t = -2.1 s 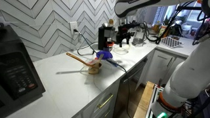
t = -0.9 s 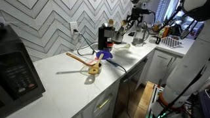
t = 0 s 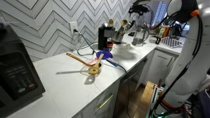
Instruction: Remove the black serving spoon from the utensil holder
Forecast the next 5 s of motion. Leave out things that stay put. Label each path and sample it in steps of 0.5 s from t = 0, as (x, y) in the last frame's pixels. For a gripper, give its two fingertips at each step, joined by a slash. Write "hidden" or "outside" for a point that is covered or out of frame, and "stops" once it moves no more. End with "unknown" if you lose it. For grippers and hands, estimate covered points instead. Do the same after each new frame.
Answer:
black slotted serving spoon: (125, 31) (125, 31) (125, 31) (125, 31) (125, 31) (125, 31) (127, 23) (129, 13) (130, 13) (130, 17) (137, 16)
metal spoon: (124, 31) (124, 31) (124, 31) (124, 31) (124, 31) (124, 31) (125, 32) (130, 39) (134, 49) stops
clear bowl with white scoop: (121, 49) (121, 49) (121, 49) (121, 49) (121, 49) (121, 49) (121, 49) (120, 52) (119, 56) stops
gripper: (138, 18)/(131, 16) (141, 15)/(133, 15) (142, 16)/(135, 18) (141, 16)/(134, 18) (138, 20)/(132, 21) (136, 21)/(134, 22) (137, 15)/(136, 15) outside outside (140, 5)/(139, 6) (151, 1)/(150, 1)

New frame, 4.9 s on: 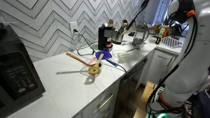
black slotted serving spoon: (136, 16) (144, 17) (144, 16) (136, 15) (127, 13) (124, 16) (124, 16) (117, 22) (97, 39) (85, 49) (83, 52)
gripper: (148, 1)/(148, 1) (159, 3)/(158, 3) (158, 3)/(157, 3) outside outside outside outside (126, 2)/(126, 2) (99, 20)/(99, 20) (81, 28)/(80, 28) (78, 31)/(78, 31)

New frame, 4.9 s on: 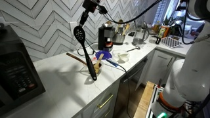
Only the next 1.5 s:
black slotted serving spoon: (85, 51) (76, 61) (68, 66) (68, 71)
gripper: (79, 30)/(79, 30) (66, 42)/(66, 42) (57, 49)/(57, 49) (58, 55)/(58, 55)

